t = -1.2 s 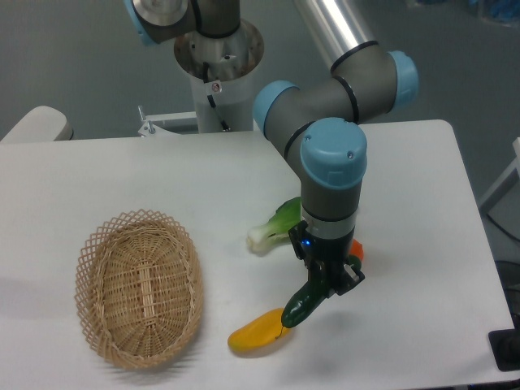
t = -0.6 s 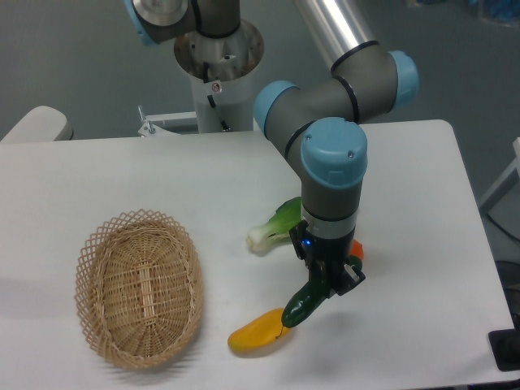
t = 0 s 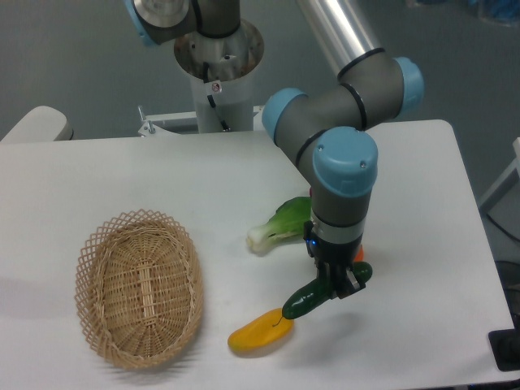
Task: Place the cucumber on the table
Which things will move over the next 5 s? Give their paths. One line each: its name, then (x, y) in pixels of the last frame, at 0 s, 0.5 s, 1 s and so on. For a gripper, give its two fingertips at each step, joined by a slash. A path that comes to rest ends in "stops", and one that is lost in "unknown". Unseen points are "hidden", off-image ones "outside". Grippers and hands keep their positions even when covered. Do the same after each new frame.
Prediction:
green cucumber: (327, 290) (340, 284) (334, 278) (323, 278) (313, 279) (310, 281) stops
gripper: (330, 290)/(326, 284) (345, 287)/(342, 280) (338, 280)/(336, 273) (322, 276)/(321, 269) (316, 283)/(315, 274) (315, 285)/(312, 274) (315, 288)/(312, 272) (310, 286)/(307, 270) (318, 299)/(306, 259) (334, 298)/(311, 259) (353, 280)/(315, 250)

